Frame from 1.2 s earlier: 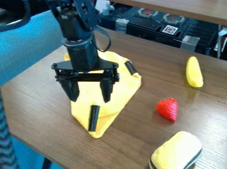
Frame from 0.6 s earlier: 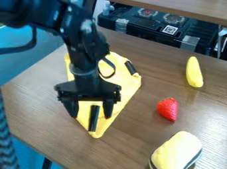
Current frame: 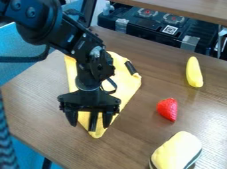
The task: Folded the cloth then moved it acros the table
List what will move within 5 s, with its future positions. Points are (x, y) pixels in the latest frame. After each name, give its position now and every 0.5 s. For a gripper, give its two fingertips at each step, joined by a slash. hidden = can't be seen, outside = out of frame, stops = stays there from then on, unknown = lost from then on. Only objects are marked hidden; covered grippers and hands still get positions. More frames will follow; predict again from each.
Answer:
yellow cloth: (100, 88) (99, 88) (100, 95) (103, 100) (101, 94) (95, 85) (94, 78) (93, 72) (93, 72) (93, 75) (93, 76)
robot gripper: (74, 126)/(105, 128) (73, 127)/(93, 128) (80, 141)/(87, 142) (76, 137)/(81, 137) (66, 104)/(72, 103) (61, 65)/(66, 63) (62, 55)/(67, 53) (63, 44)/(68, 43) (65, 48)/(73, 43) (67, 56)/(80, 45) (68, 61)/(84, 47)

